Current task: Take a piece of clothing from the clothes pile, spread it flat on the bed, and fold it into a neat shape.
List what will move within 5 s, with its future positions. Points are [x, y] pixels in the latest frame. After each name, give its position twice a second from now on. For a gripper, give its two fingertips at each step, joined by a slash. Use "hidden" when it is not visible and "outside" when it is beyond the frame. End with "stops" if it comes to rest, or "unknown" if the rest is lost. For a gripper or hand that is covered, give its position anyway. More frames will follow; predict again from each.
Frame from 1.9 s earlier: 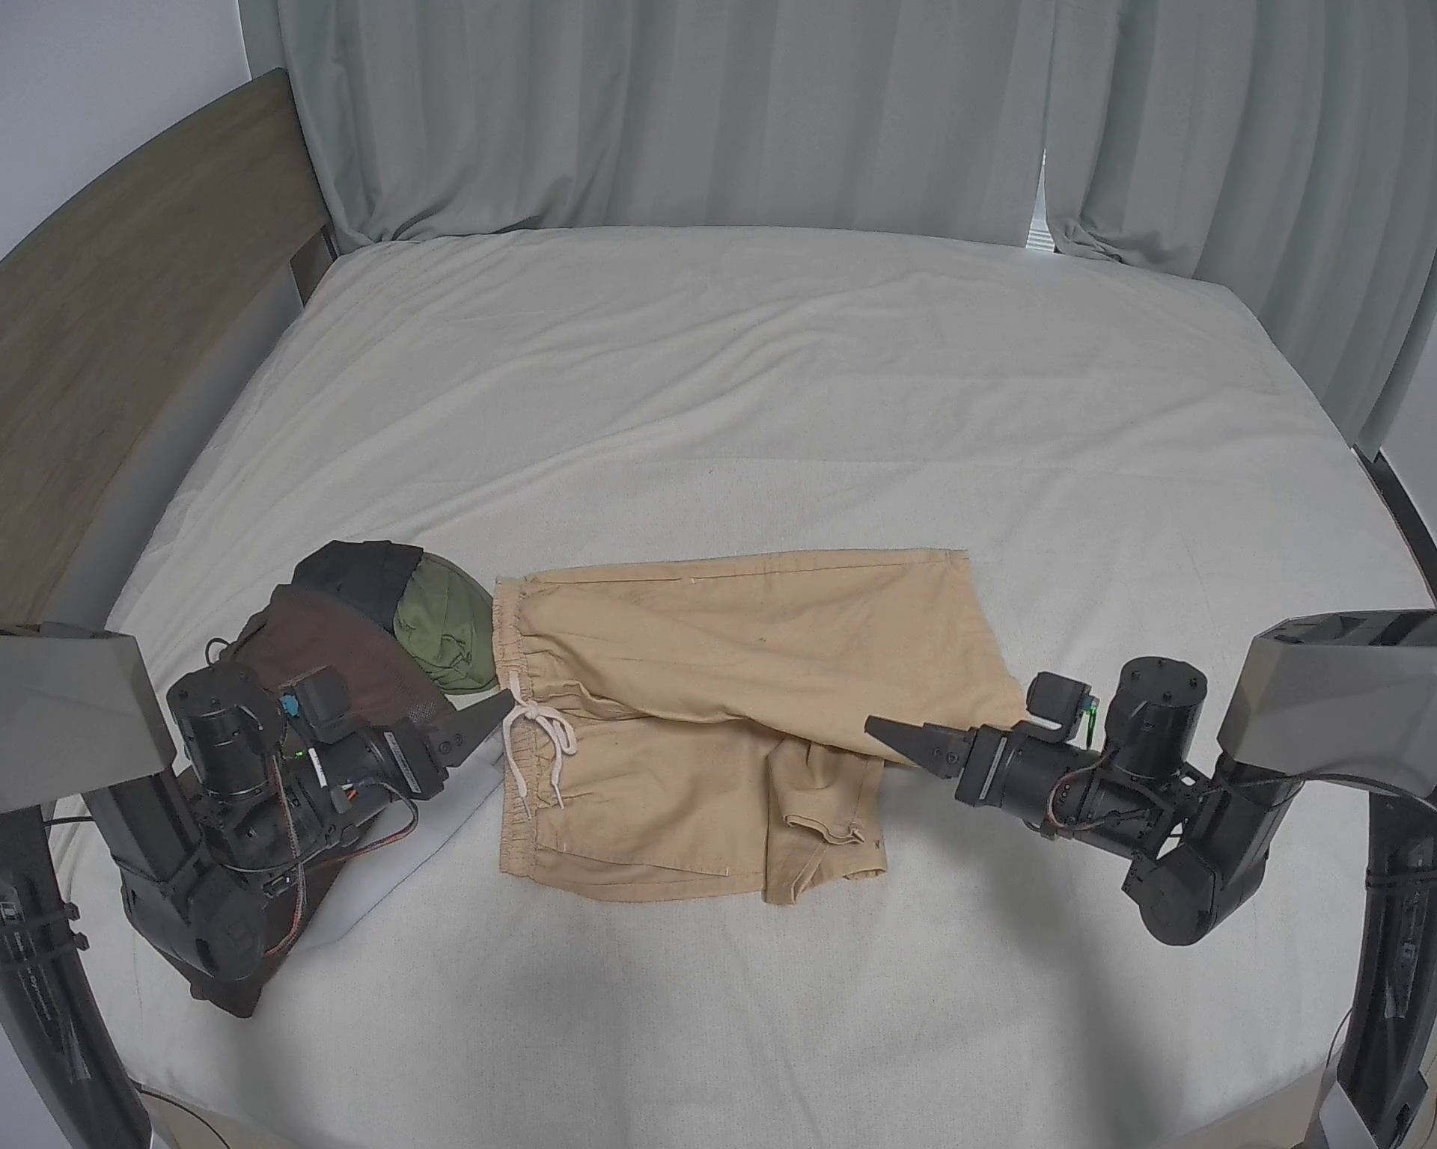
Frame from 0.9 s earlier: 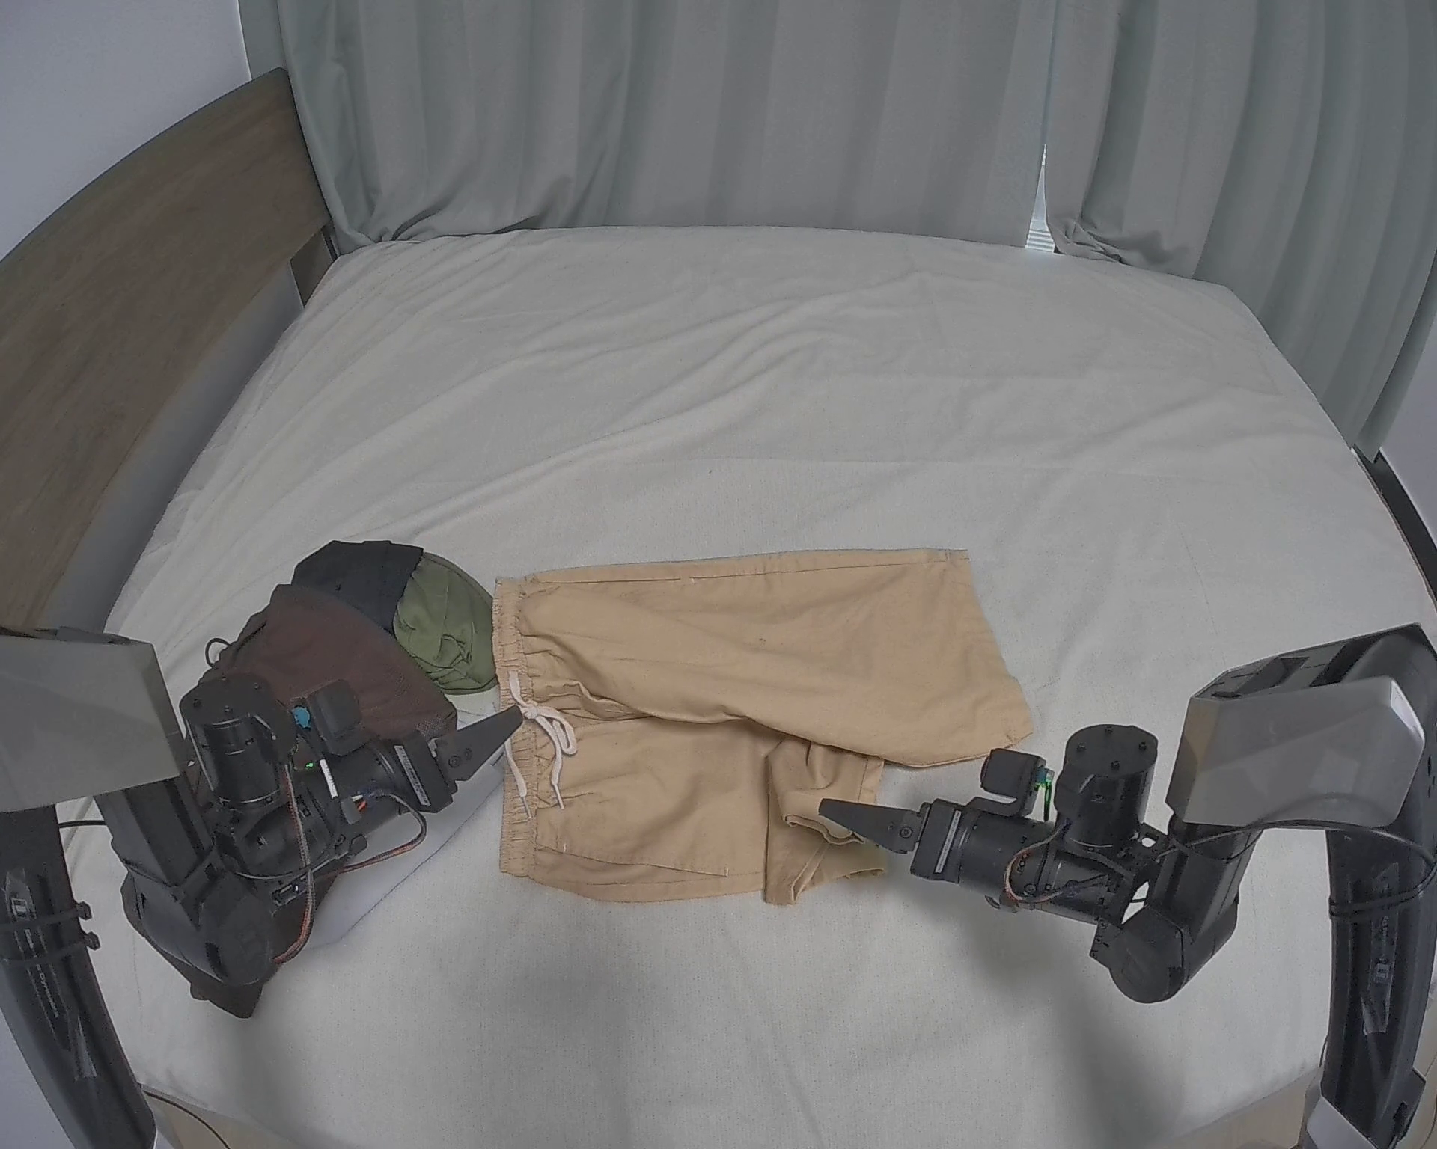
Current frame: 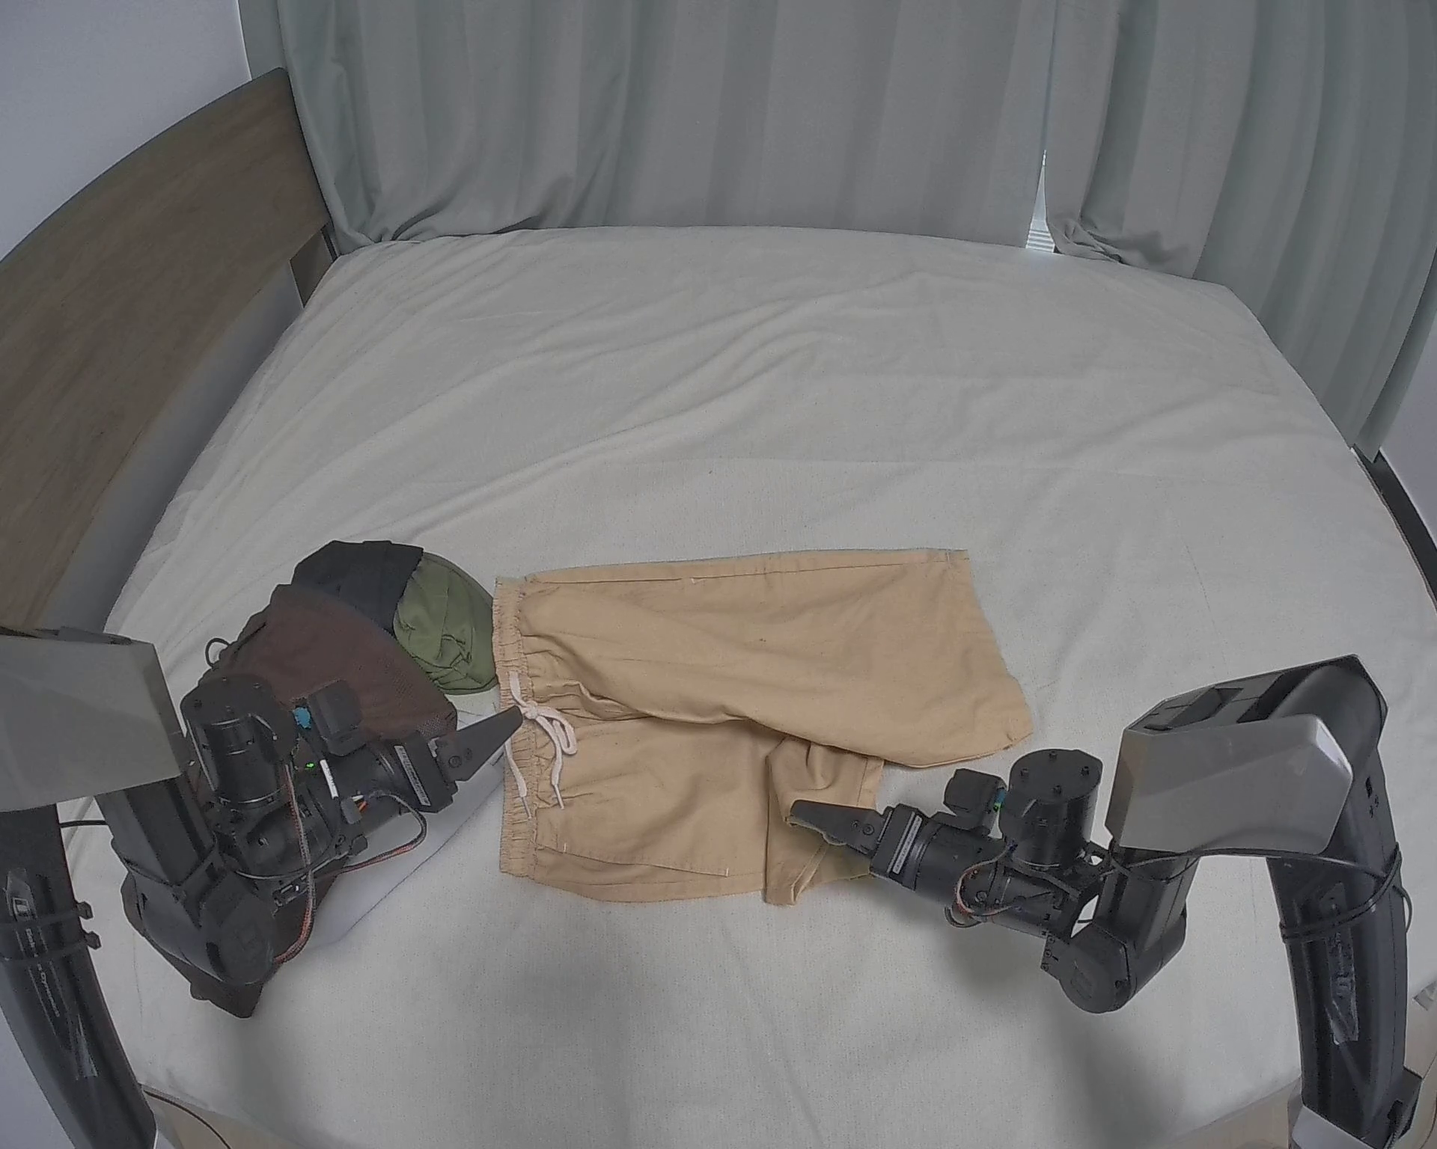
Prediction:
robot's left gripper: [441, 718]/[515, 713] [443, 721]/[517, 717] [445, 721]/[520, 719] [451, 727]/[527, 727] [455, 736]/[531, 736] [459, 740]/[535, 741] stops
robot's right gripper: [799, 801]/[853, 832] [830, 810]/[834, 812] [891, 811]/[894, 813] [969, 781]/[971, 783] [1016, 743]/[1018, 746] [1012, 735]/[1037, 751] [983, 805]/[1030, 820] [919, 855]/[970, 861] [868, 878]/[919, 885] [844, 869]/[895, 875] [862, 851]/[912, 857]

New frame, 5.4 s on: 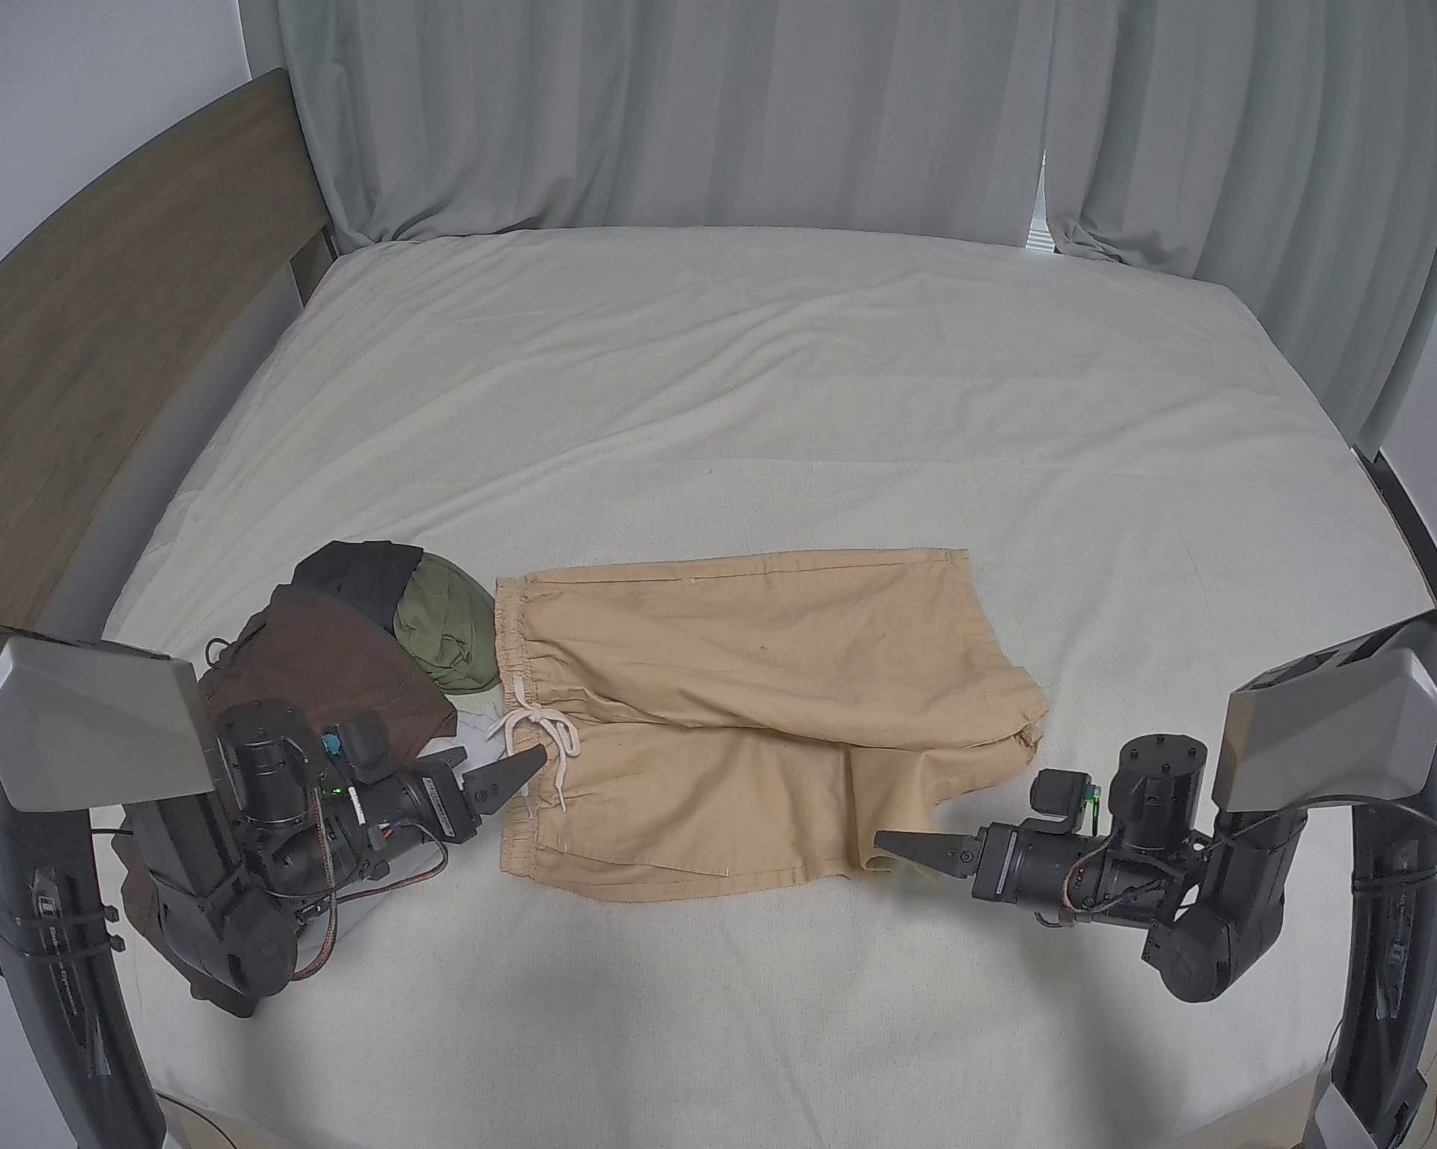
tan drawstring shorts: [757, 716] [759, 716] [766, 720] [766, 720] [767, 720] [768, 721] [770, 726] [770, 746] [770, 769] stops
robot's left gripper: [464, 749]/[540, 751] [464, 749]/[540, 751] [467, 758]/[544, 762] [476, 793]/[552, 797] [492, 826]/[567, 830] [505, 842]/[571, 845] [528, 845]/[534, 845] [492, 862]/[498, 863] [494, 903]/[499, 904] [484, 912]/[489, 914] [457, 901]/[526, 926]
robot's right gripper: [880, 833]/[929, 843] [924, 823]/[927, 824] [1002, 818]/[1005, 818] [1030, 814]/[1033, 814] [1028, 812]/[1031, 812] [1027, 809]/[1031, 809] [1032, 825]/[1035, 825] [1036, 901]/[1040, 901] [1045, 938]/[1049, 937] [1047, 948]/[1051, 947] [1032, 918]/[1088, 902]

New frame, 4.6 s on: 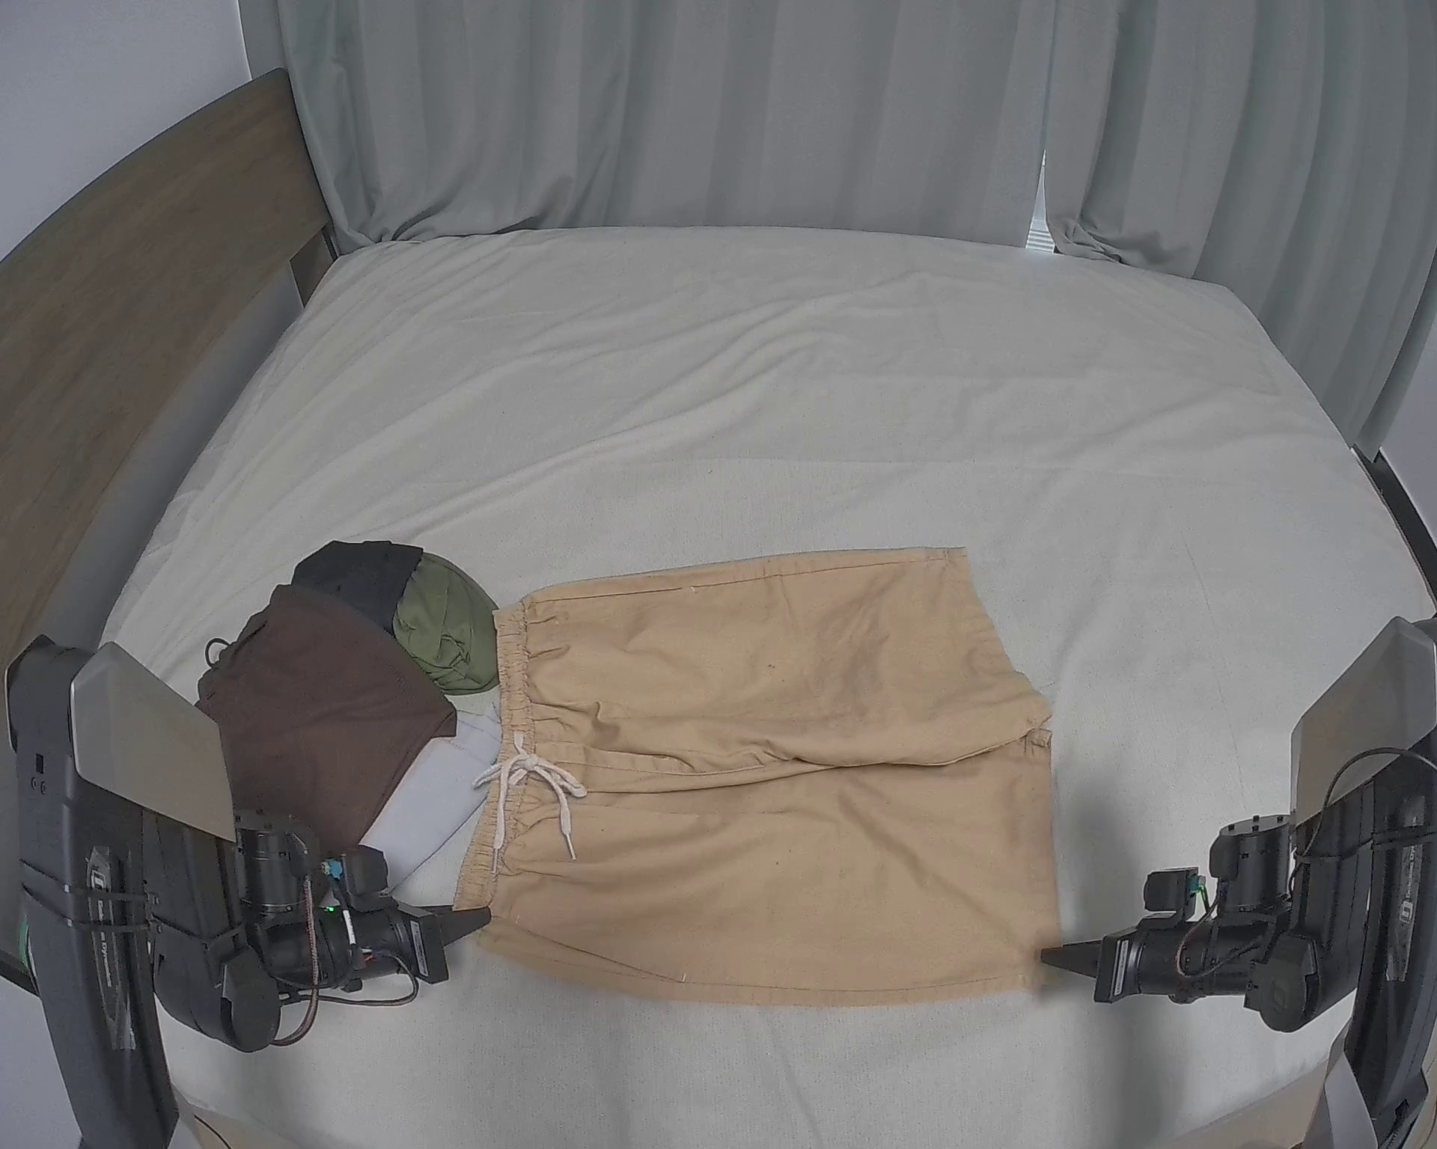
robot's left gripper: [481, 911]/[487, 912] [458, 900]/[527, 926] [461, 900]/[530, 925] [490, 921]/[495, 923] [491, 921]/[496, 923] [494, 921]/[499, 923] [494, 921]/[499, 923] [494, 920]/[500, 922] [491, 956]/[496, 958] [483, 976]/[489, 979] [494, 938]/[499, 940]
robot's right gripper: [1046, 950]/[1056, 948] [1043, 894]/[1095, 879] [1054, 874]/[1103, 858] [1050, 896]/[1099, 874] [1034, 961]/[1083, 927] [1015, 979]/[1064, 946] [1015, 969]/[1044, 950] [1030, 967]/[1033, 965] [1040, 982]/[1042, 980] [1041, 984]/[1044, 982] [1045, 963]/[1048, 961]

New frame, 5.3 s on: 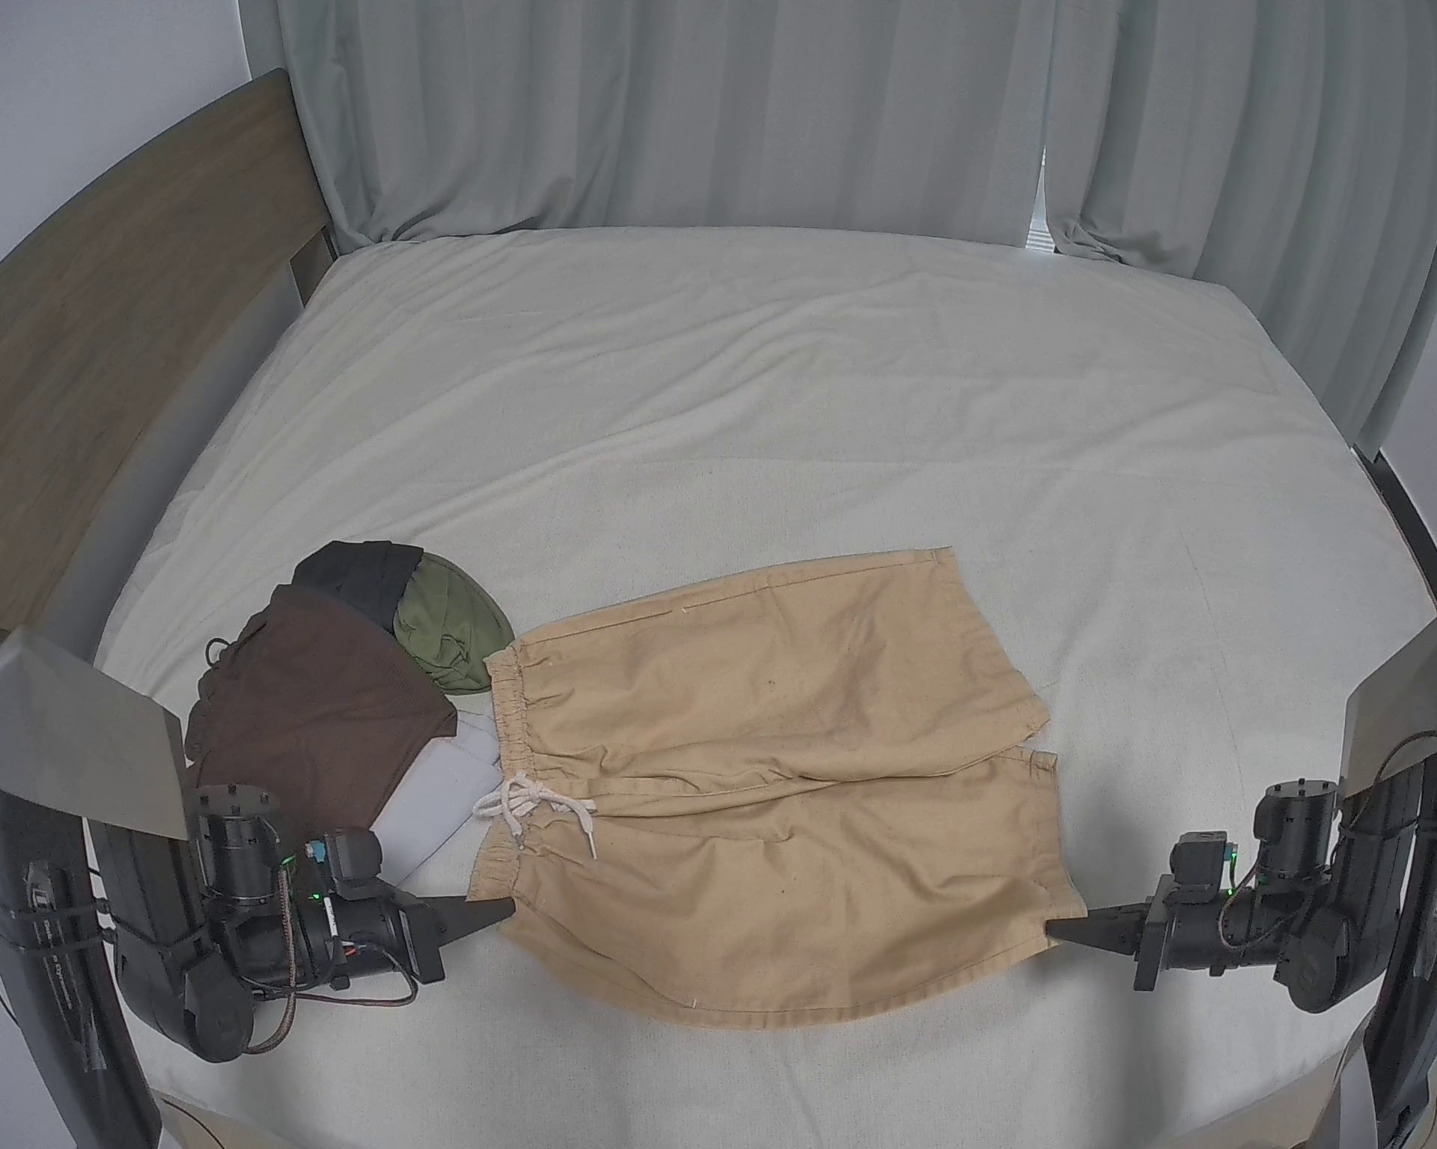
tan drawstring shorts: [777, 792] [776, 776] [775, 761] [778, 753] [781, 741] [781, 726] [781, 715] [781, 705] [781, 702] stops
robot's left gripper: [504, 904]/[509, 906] [502, 846]/[507, 846] [501, 816]/[506, 817] [495, 795]/[500, 795] [490, 781]/[495, 781] [482, 768]/[487, 767] [477, 762]/[482, 762] [472, 746]/[477, 745] [473, 722]/[477, 721] [476, 713]/[481, 712] [482, 671]/[487, 669]
robot's right gripper: [1050, 924]/[1053, 922] [1059, 856]/[1060, 854] [1070, 814]/[1072, 812] [1081, 821]/[1083, 818] [1092, 811]/[1093, 808] [1100, 773]/[1101, 771] [1106, 757]/[1108, 755] [1102, 680]/[1103, 678] [1059, 626]/[1060, 626] [1050, 566]/[1052, 566] [1029, 533]/[1031, 534]

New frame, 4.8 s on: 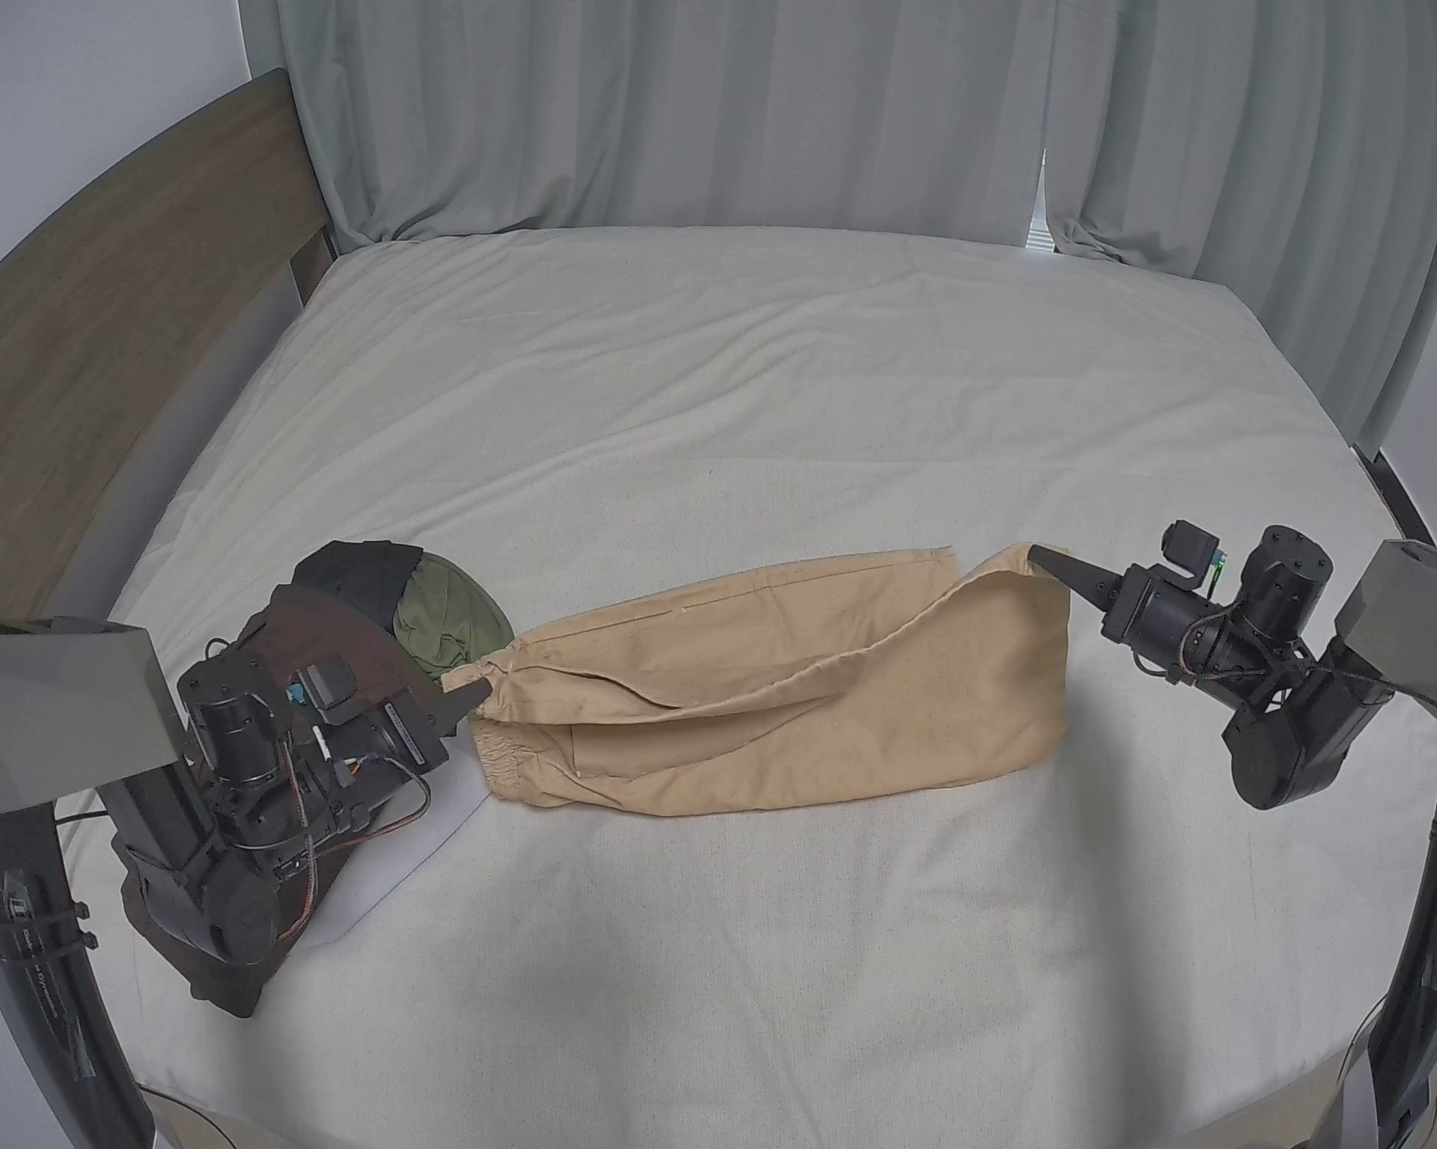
robot's left gripper: [480, 687]/[484, 685] [484, 665]/[489, 662] [498, 667]/[502, 664] [496, 663]/[501, 660] [466, 664]/[515, 634] [436, 654]/[489, 615] [430, 649]/[483, 610] [402, 628]/[478, 629] [389, 621]/[473, 637] [394, 642]/[479, 665] [393, 647]/[479, 670]
robot's right gripper: [1037, 548]/[1038, 549] [1017, 513]/[1019, 514] [991, 520]/[992, 521] [982, 528]/[984, 528] [970, 515]/[988, 524] [957, 519]/[990, 536] [975, 540]/[1008, 562] [999, 591]/[1031, 608] [995, 611]/[1027, 628] [979, 687]/[1019, 691] [960, 738]/[1001, 742]

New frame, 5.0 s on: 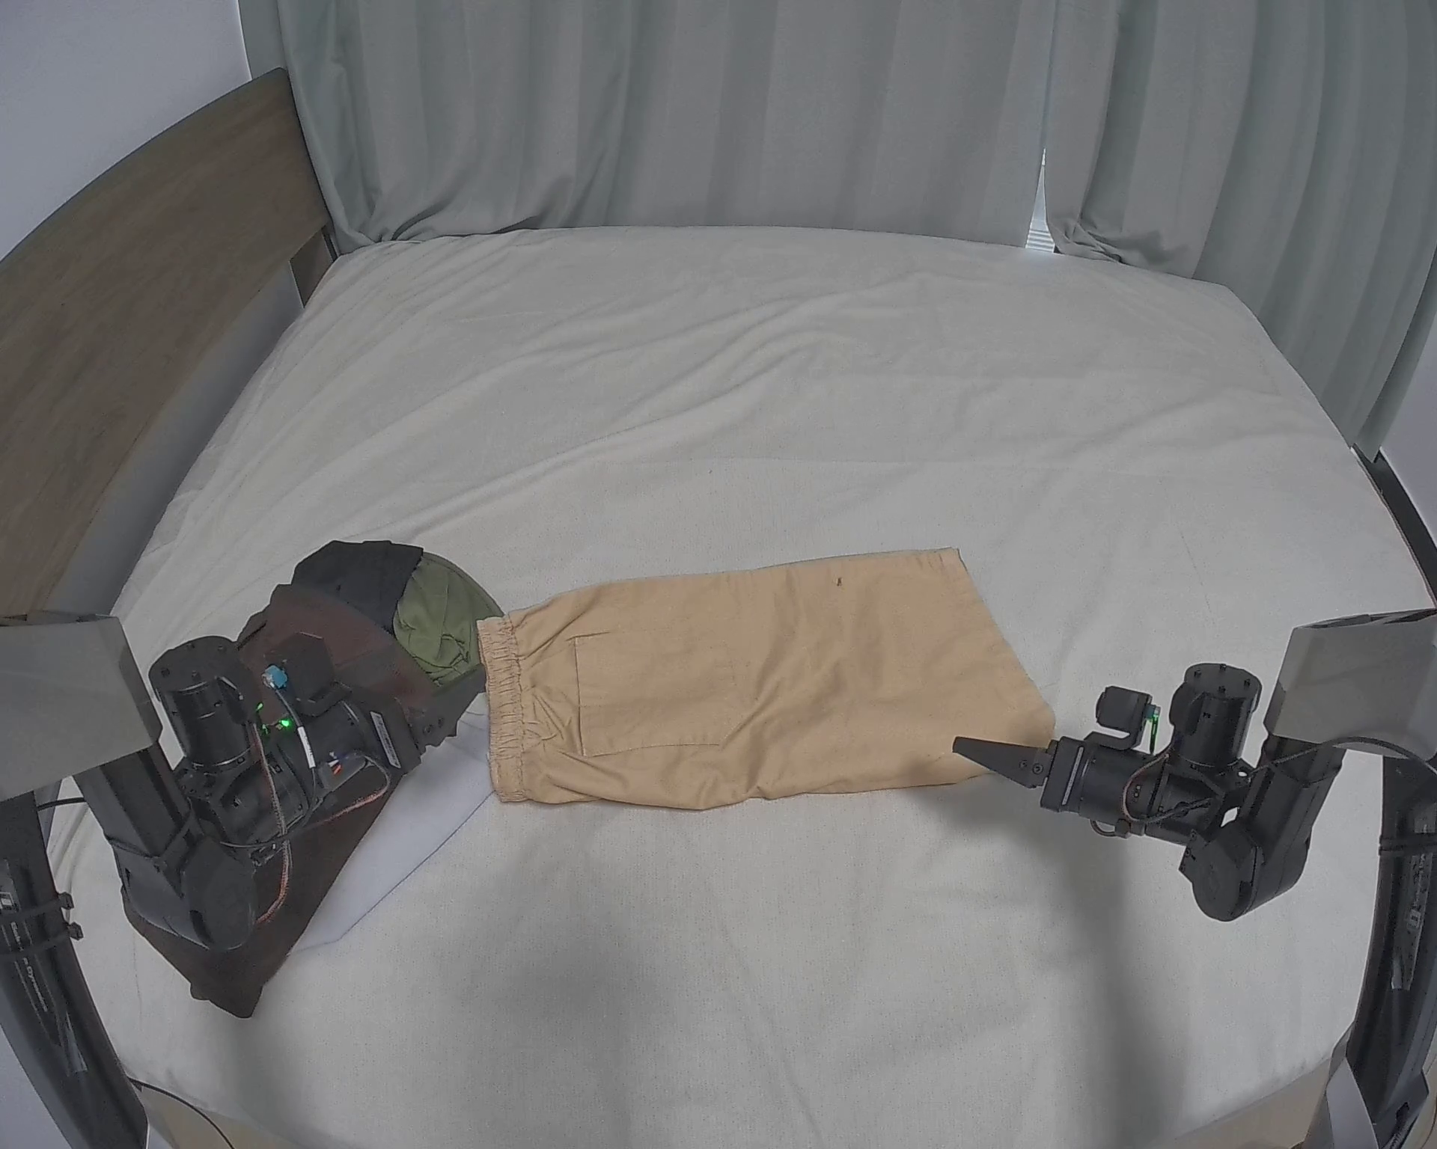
tan drawstring shorts: [768, 682] [768, 682] [768, 682] [768, 682] [768, 683] [768, 684] [773, 698] [780, 714] [794, 736] [829, 776] [840, 792]
robot's left gripper: [393, 647]/[479, 670] [394, 649]/[479, 671] [395, 649]/[480, 671] [396, 650]/[481, 672] [397, 651]/[482, 673] [399, 654]/[484, 677] [411, 670]/[494, 696] [402, 665]/[481, 691] [406, 658]/[484, 684] [410, 643]/[487, 666] [434, 658]/[504, 687]
robot's right gripper: [960, 738]/[1001, 742] [946, 770]/[989, 774] [936, 771]/[980, 777] [897, 735]/[947, 749] [871, 726]/[917, 747] [892, 742]/[897, 745] [892, 751]/[895, 753] [902, 765]/[905, 767] [934, 807]/[938, 808] [987, 854]/[991, 854] [985, 874]/[1003, 875]

